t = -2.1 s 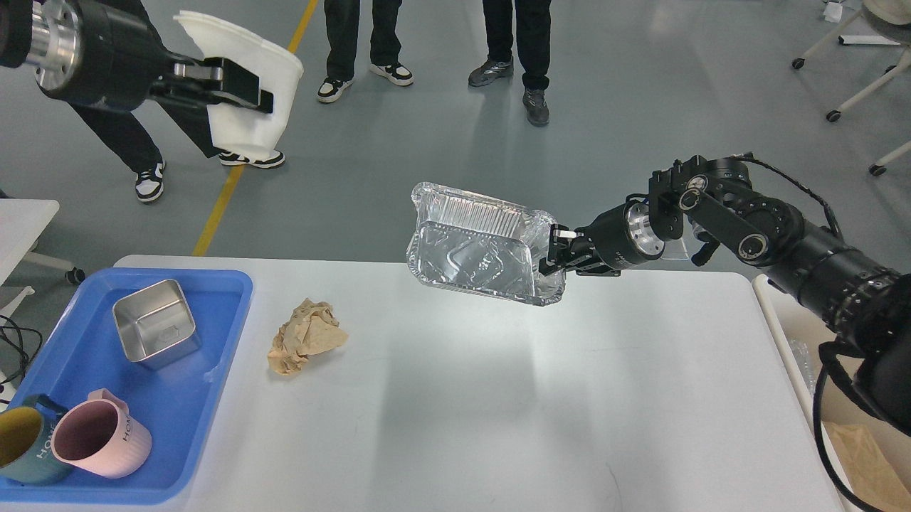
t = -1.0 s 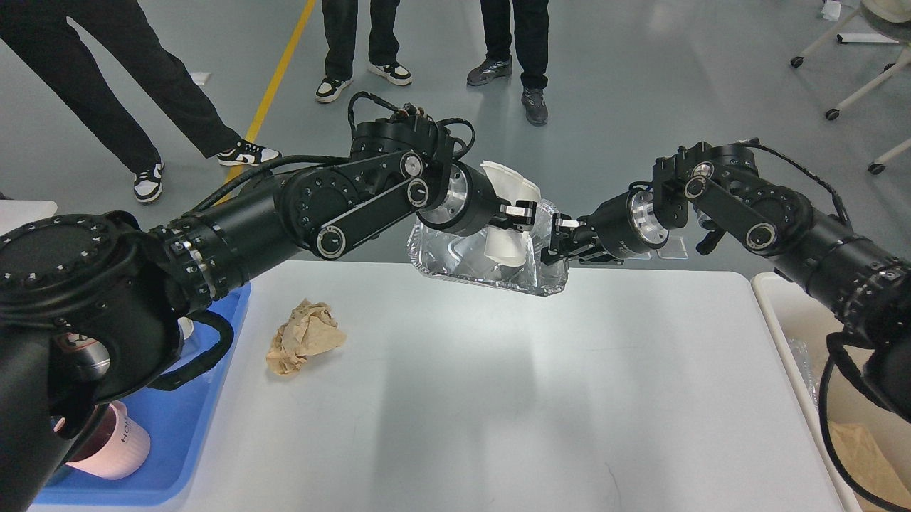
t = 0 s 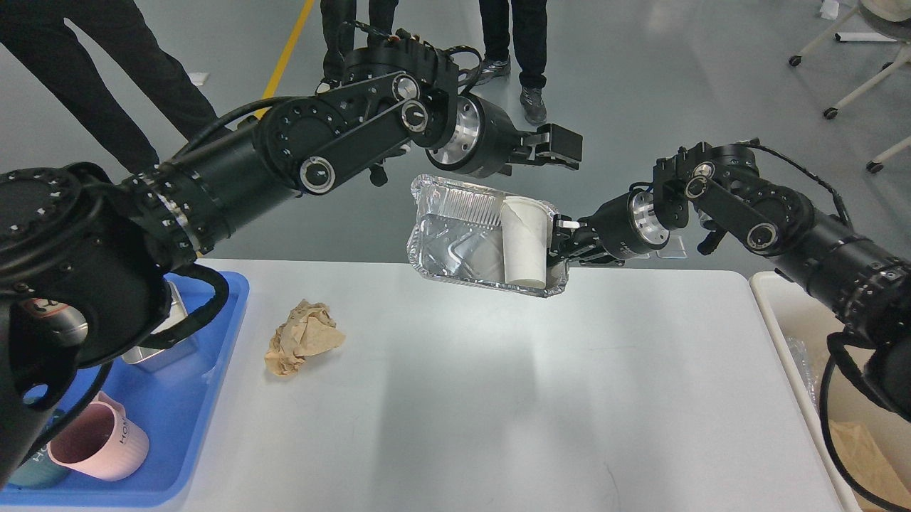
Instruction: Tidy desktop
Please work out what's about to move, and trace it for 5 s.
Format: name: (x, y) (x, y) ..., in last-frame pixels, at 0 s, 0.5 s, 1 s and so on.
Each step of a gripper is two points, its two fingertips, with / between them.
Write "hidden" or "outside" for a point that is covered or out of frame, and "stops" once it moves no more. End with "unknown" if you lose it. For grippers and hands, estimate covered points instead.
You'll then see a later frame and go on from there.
crumpled brown paper: (305, 337) (305, 337) (305, 337) (305, 337) (305, 337) (305, 337) (305, 337) (305, 337) (306, 338) (282, 314) (155, 169)
robot's left gripper: (575, 161)/(514, 168) (375, 165)/(322, 173) (170, 275)/(119, 299) (100, 298)/(42, 323) (205, 265)/(149, 273) (296, 308)/(246, 307) (315, 323)/(267, 321) (329, 323)/(288, 320) (321, 333)/(300, 330) (301, 314)/(296, 313) (149, 96)/(142, 95)
robot's right gripper: (539, 257)/(539, 257) (537, 259)/(537, 259) (534, 266)/(534, 266) (535, 265)/(535, 265) (528, 264)/(528, 264) (538, 263)/(538, 263) (540, 269)/(540, 269) (536, 273)/(536, 273) (536, 275)/(536, 275) (538, 271)/(538, 271) (537, 267)/(537, 267)

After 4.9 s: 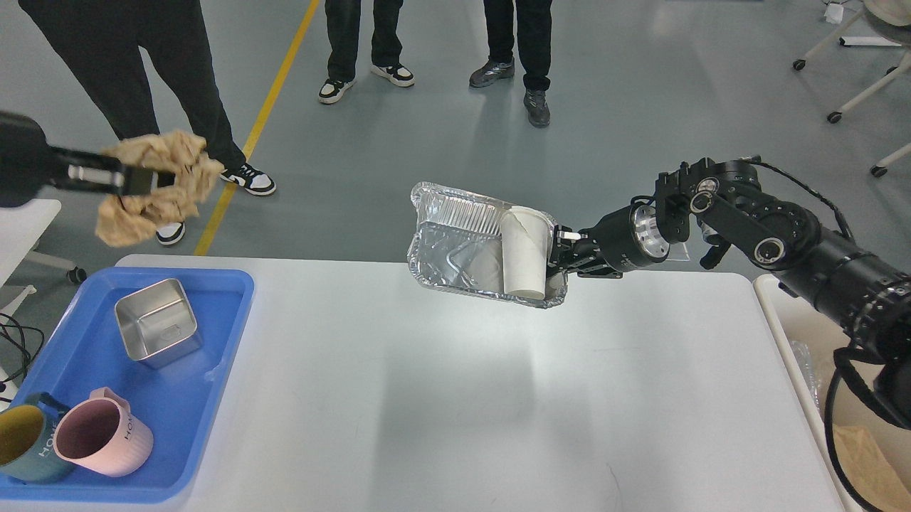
aluminum foil tray: (487, 245) (487, 245) (494, 246) (494, 247) (493, 250) (495, 250) (521, 246) (645, 271) (780, 299) (902, 322) (902, 338)
white paper cup: (525, 252) (525, 250) (532, 249) (532, 249) (532, 252) (535, 252) (561, 250) (683, 277) (815, 306) hidden (908, 374)
crumpled brown paper: (157, 186) (147, 55) (463, 159) (472, 196) (477, 247) (480, 246) (504, 243) (621, 262) (747, 283) (885, 314) (885, 326)
robot's left gripper: (170, 153)/(164, 152) (156, 27)/(149, 26) (473, 136)/(467, 135) (478, 201)/(462, 196) (507, 214)/(451, 199) (511, 191)/(454, 181) (311, 122)/(273, 156) (243, 137)/(276, 188) (308, 171)/(346, 216) (317, 197)/(355, 241) (317, 220)/(355, 263)
robot's right gripper: (537, 267)/(537, 267) (537, 266)/(537, 266) (541, 264)/(541, 264) (542, 262)/(542, 262) (543, 263)/(543, 263) (546, 265)/(546, 265) (574, 264)/(574, 264) (585, 269)/(585, 269) (762, 306)/(762, 306) outside outside

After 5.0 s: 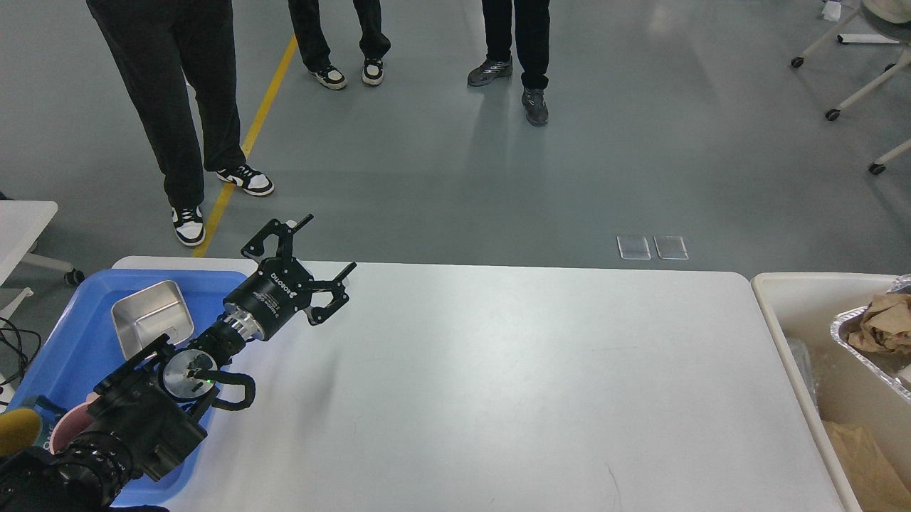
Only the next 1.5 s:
aluminum foil tray: (902, 338) (877, 372) (872, 395) (868, 415)
white paper cup: (908, 374) (897, 394) hidden hidden
crumpled brown paper: (885, 326) (867, 345) hidden hidden
robot's left gripper: (317, 220)/(355, 263) (317, 234)/(354, 276) (312, 239)/(350, 281) (306, 231)/(344, 273)
robot's right gripper: outside outside (907, 343)/outside (727, 142)/(693, 191)

